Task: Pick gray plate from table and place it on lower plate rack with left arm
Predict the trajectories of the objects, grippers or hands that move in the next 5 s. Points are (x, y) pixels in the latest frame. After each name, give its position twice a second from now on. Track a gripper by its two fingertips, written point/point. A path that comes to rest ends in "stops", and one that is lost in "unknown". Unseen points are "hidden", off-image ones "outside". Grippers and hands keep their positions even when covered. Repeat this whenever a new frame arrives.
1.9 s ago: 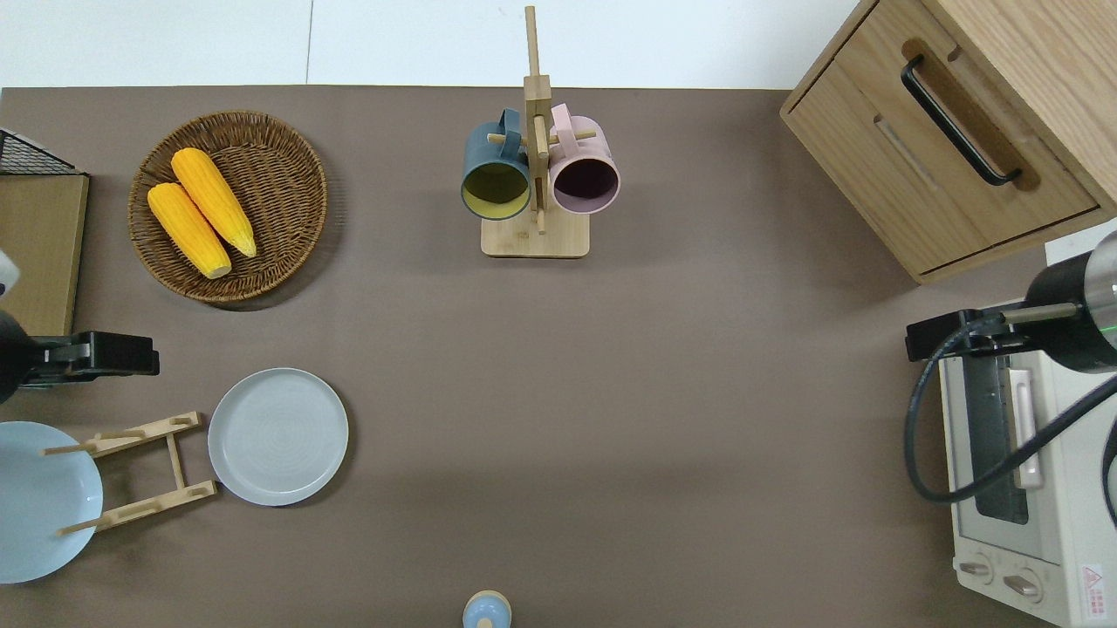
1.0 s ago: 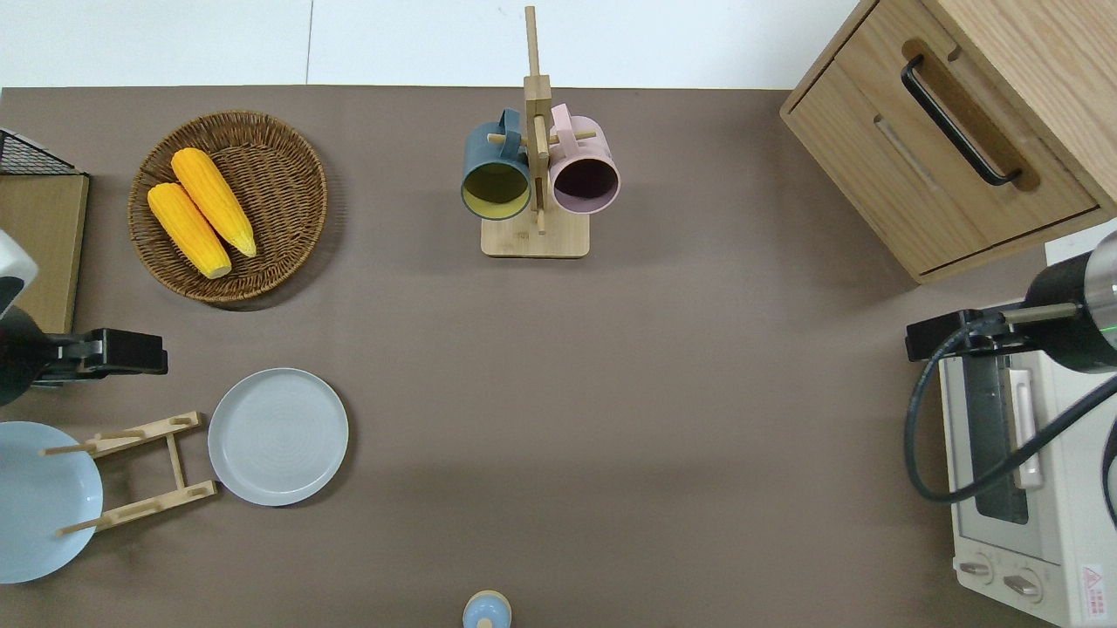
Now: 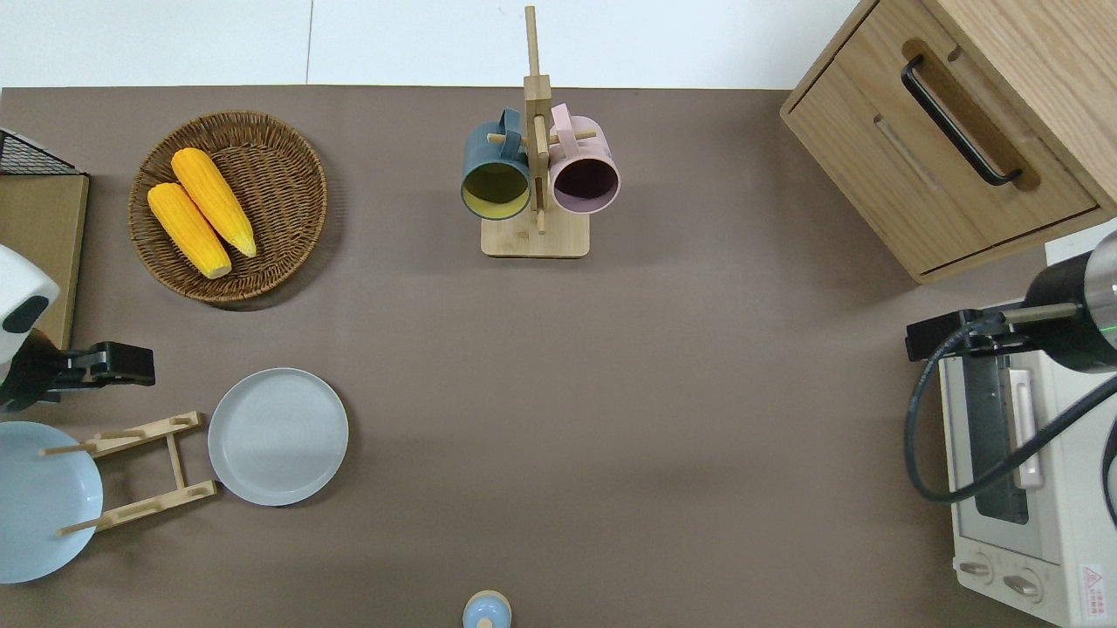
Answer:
gray plate: (279, 436) (279, 436) (279, 436) (279, 436) (279, 438) (278, 440) (277, 441) (277, 440) (276, 437) (271, 433) (252, 423)
robot's left gripper: (149, 377)/(61, 394) (208, 409)/(134, 424) (228, 447)/(159, 463) (242, 459)/(177, 476) (247, 458)/(184, 475) (232, 463)/(212, 469) (224, 463)/(220, 464) (223, 463)/(221, 463) (217, 460)/(214, 461) (206, 453)/(203, 453) (183, 447)/(180, 448)

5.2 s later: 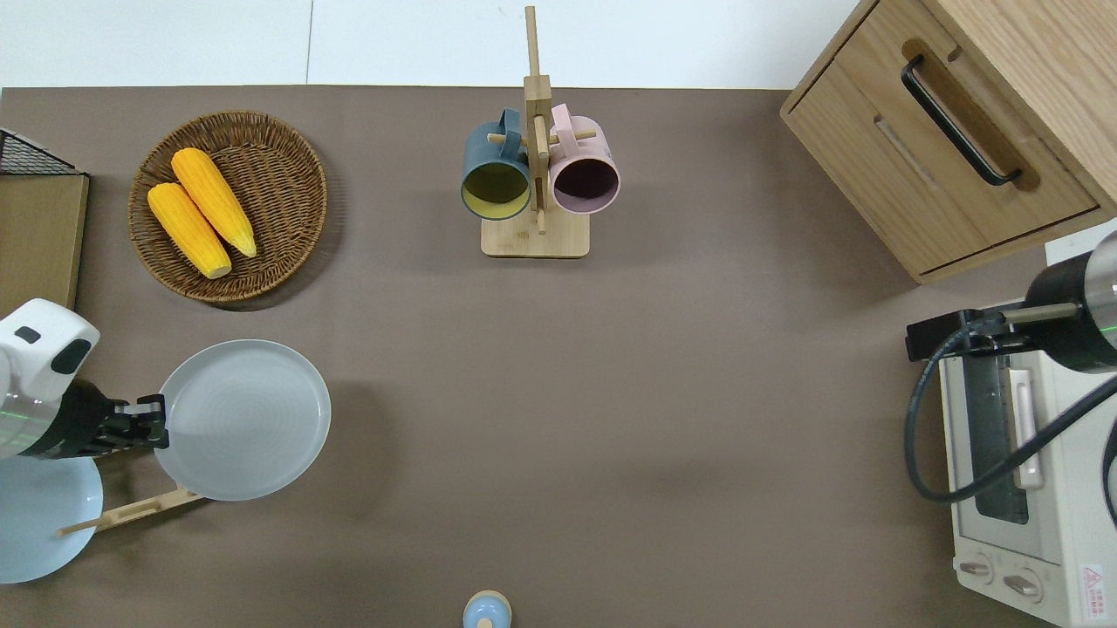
gray plate: (243, 419) (217, 427) (187, 442) (122, 457) (58, 473) (48, 473) (48, 473) (72, 473) hidden hidden hidden
robot's left gripper: (165, 441)/(162, 442) (148, 439)/(145, 440) (94, 461)/(91, 462) (10, 474)/(5, 475) outside outside outside outside (12, 494)/(8, 496) (27, 494)/(23, 495) (46, 492)/(42, 493)

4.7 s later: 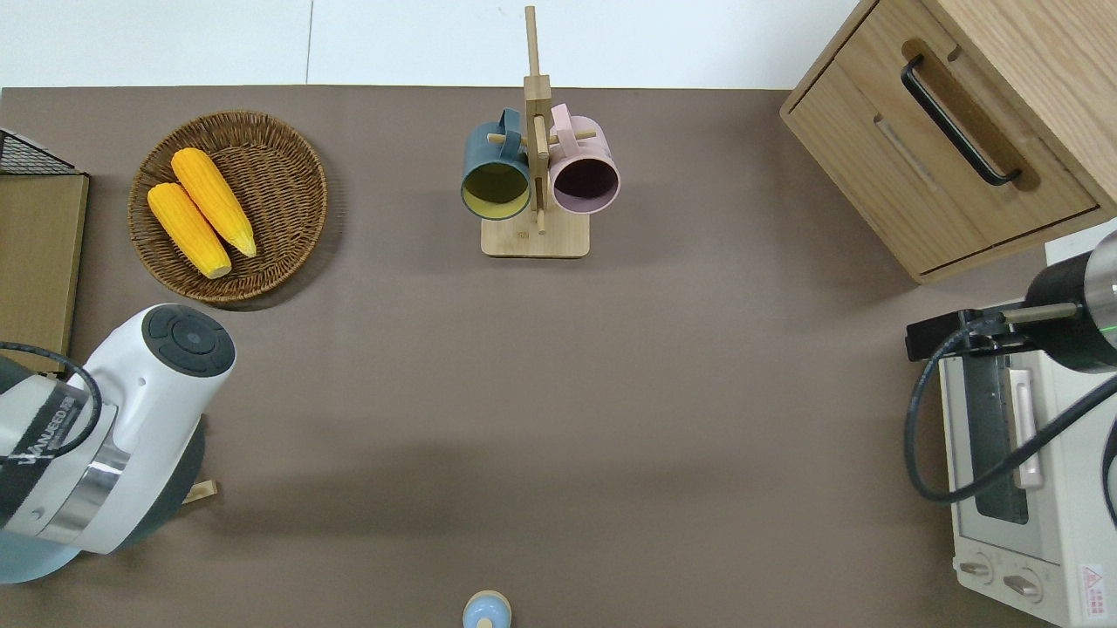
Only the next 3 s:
robot's left gripper: (36, 491)/(32, 492) (53, 493)/(49, 494) (63, 490)/(48, 496) (98, 474)/(16, 507) (111, 443)/(4, 469) (151, 424)/(41, 443) (153, 392)/(49, 402)

